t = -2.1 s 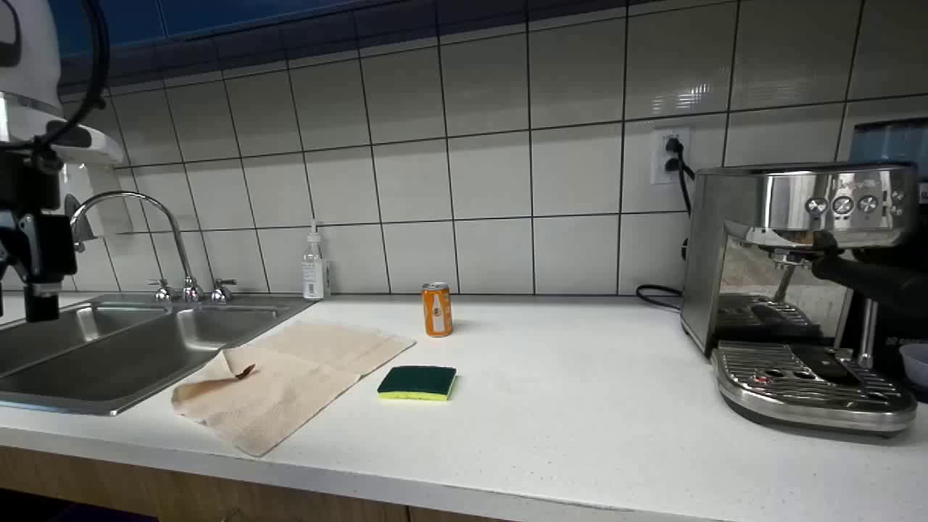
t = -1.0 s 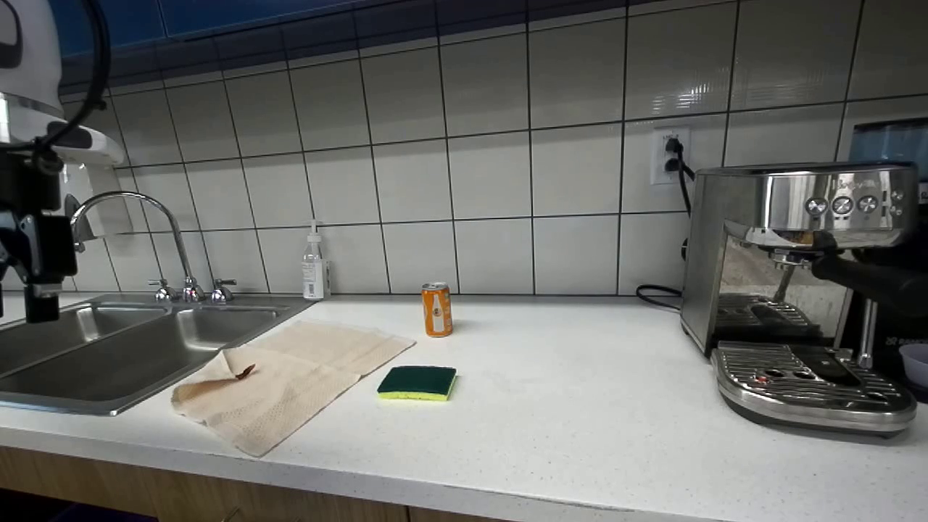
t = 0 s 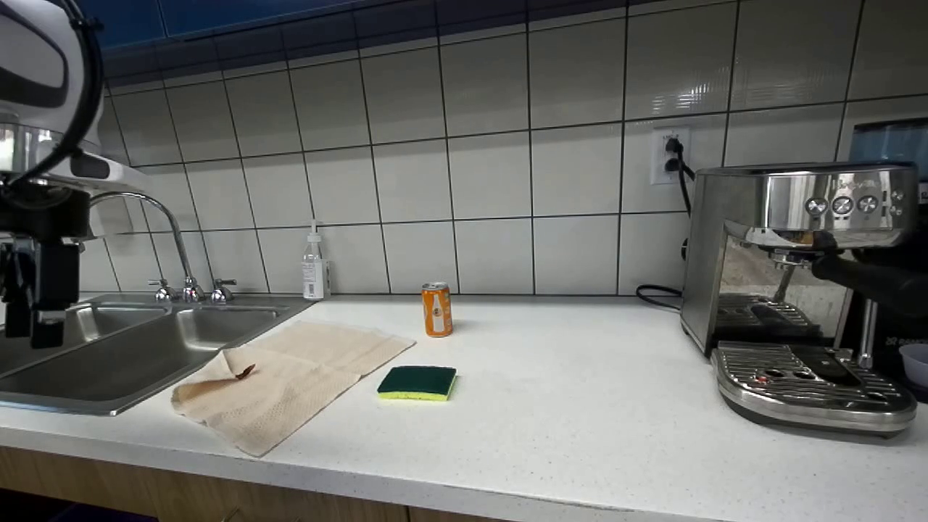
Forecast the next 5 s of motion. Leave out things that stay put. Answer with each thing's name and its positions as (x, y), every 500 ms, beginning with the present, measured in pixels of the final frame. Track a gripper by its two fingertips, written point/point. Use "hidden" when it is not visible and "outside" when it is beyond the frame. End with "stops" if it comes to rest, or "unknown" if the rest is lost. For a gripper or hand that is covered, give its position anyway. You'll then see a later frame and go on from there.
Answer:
gripper: (53, 343)/(22, 335) (79, 356)/(66, 340) (118, 364)/(115, 345) (154, 364)/(155, 344) (155, 363)/(156, 343) (154, 368)/(157, 347) (169, 380)/(177, 354) (189, 381)/(199, 353) (200, 385)/(213, 356) (206, 389)/(224, 358) (210, 388)/(230, 358)

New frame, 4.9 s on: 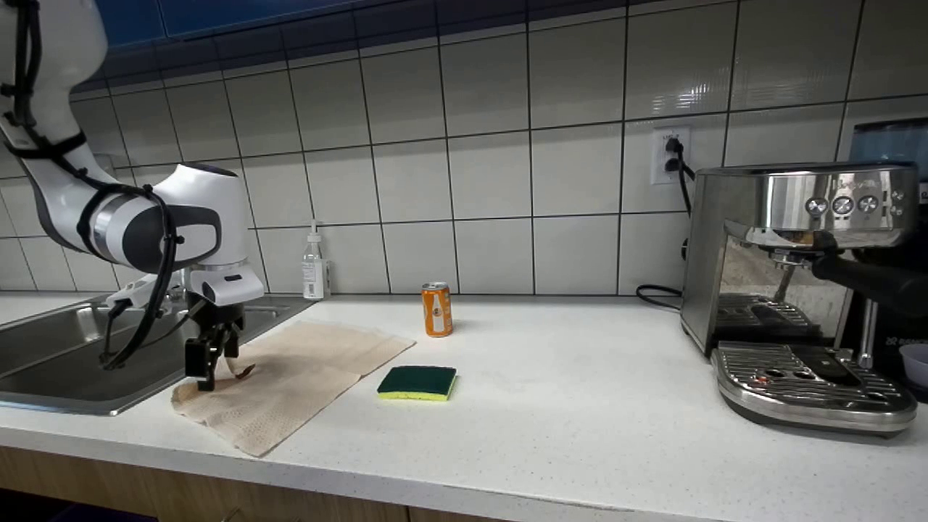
gripper: (210, 388)/(230, 358) (210, 391)/(232, 360) (212, 389)/(232, 361) (220, 384)/(227, 373) (224, 379)/(226, 378) (224, 379)/(225, 377) (223, 370)/(224, 369) (222, 371)/(223, 370) (220, 380)/(227, 364) (216, 383)/(229, 354) (216, 382)/(229, 353)

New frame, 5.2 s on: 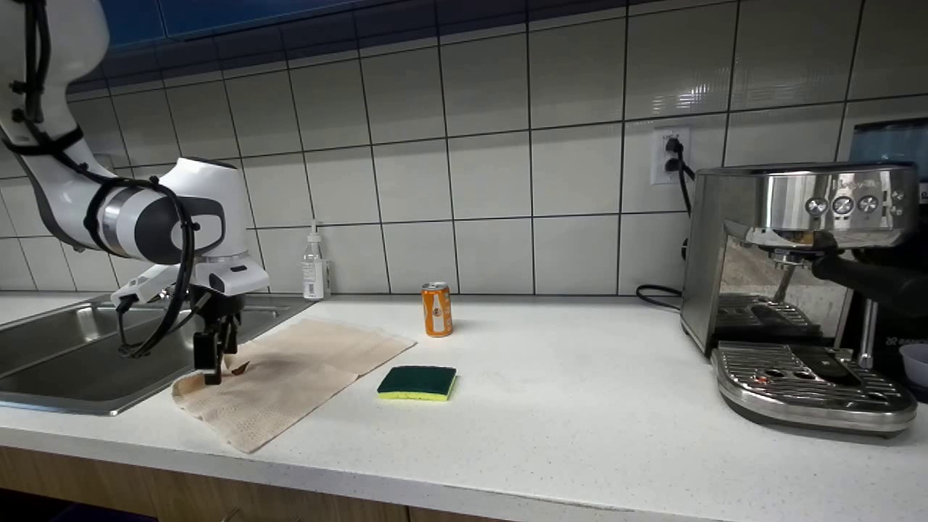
beige cloth towel: (281, 377) (281, 377) (281, 377) (281, 376) (281, 374) (283, 372) (288, 371) (294, 371) (298, 370) (302, 369) (306, 368)
gripper: (216, 382)/(229, 353) (220, 379)/(226, 366) (224, 373)/(224, 373) (224, 368)/(224, 367) (229, 345)/(229, 344) (244, 326)/(245, 326) (265, 315)/(265, 315) (286, 309)/(286, 308) (303, 301)/(303, 301) (318, 299)/(317, 298) (331, 298)/(331, 297)

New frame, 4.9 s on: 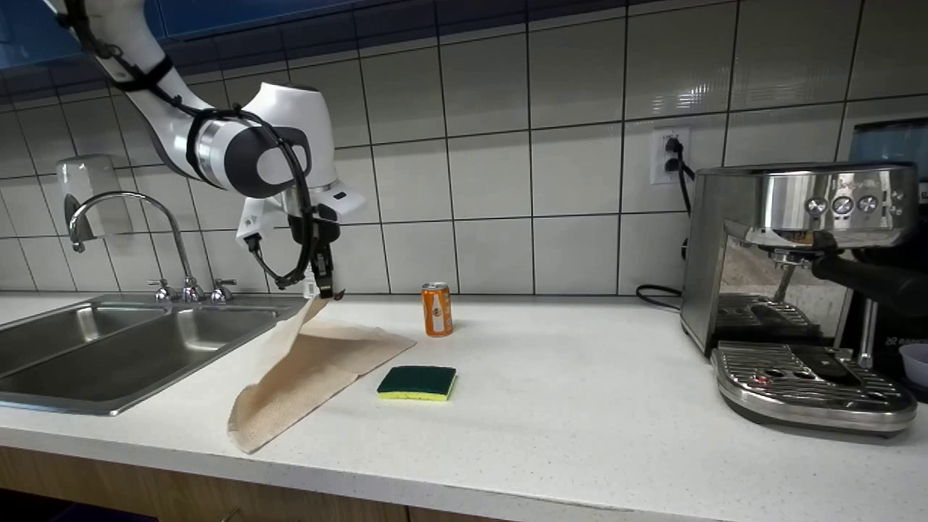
beige cloth towel: (304, 368) (313, 367) (319, 365) (321, 366) (322, 367) (325, 368) stops
gripper: (328, 297)/(328, 297) (354, 302)/(354, 301) (369, 309)/(369, 309) (381, 316)/(381, 315) (387, 327)/(387, 327) (398, 332)/(398, 331) (404, 335)/(403, 332) (407, 342)/(400, 325) (407, 341)/(396, 317) (399, 338)/(388, 314) (390, 335)/(378, 311)

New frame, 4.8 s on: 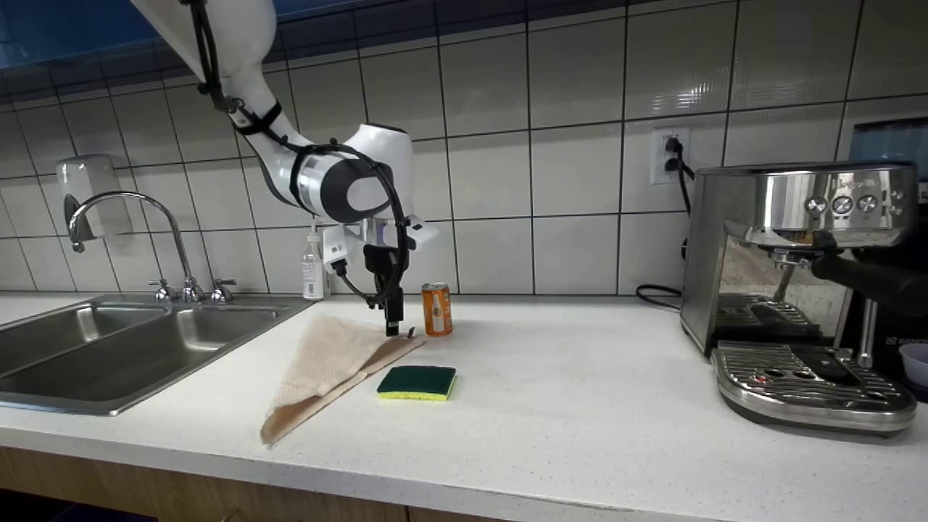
gripper: (394, 336)/(383, 311) (383, 332)/(368, 309) (380, 330)/(358, 309) (381, 331)/(359, 310) (388, 315)/(359, 298) (378, 301)/(343, 289) (365, 297)/(327, 289) (350, 295)/(311, 290) (341, 296)/(301, 292) (338, 300)/(299, 300) (338, 306)/(299, 309)

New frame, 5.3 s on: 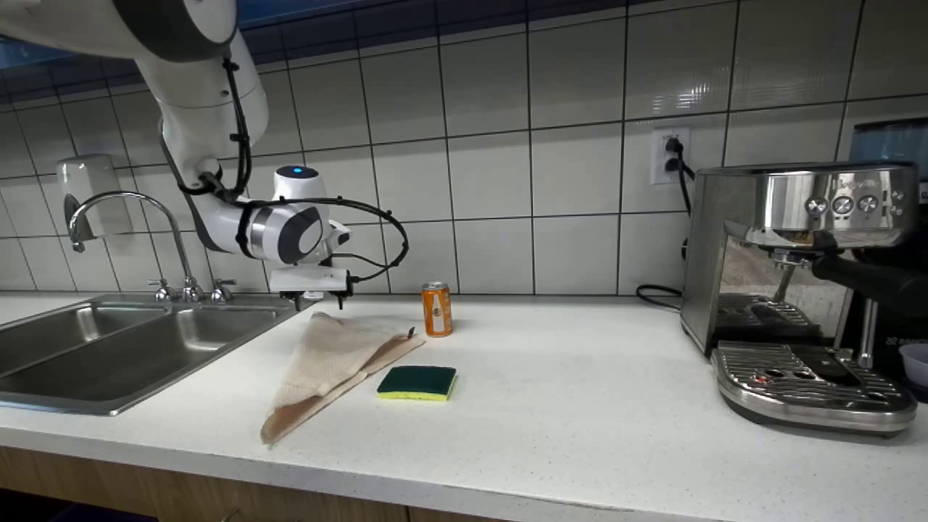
gripper: (340, 307)/(301, 310) (341, 310)/(303, 314) (339, 315)/(306, 318) (329, 318)/(319, 319) (324, 313)/(323, 313) (326, 304)/(325, 304) (325, 301)/(324, 301) (330, 298)/(329, 298) stops

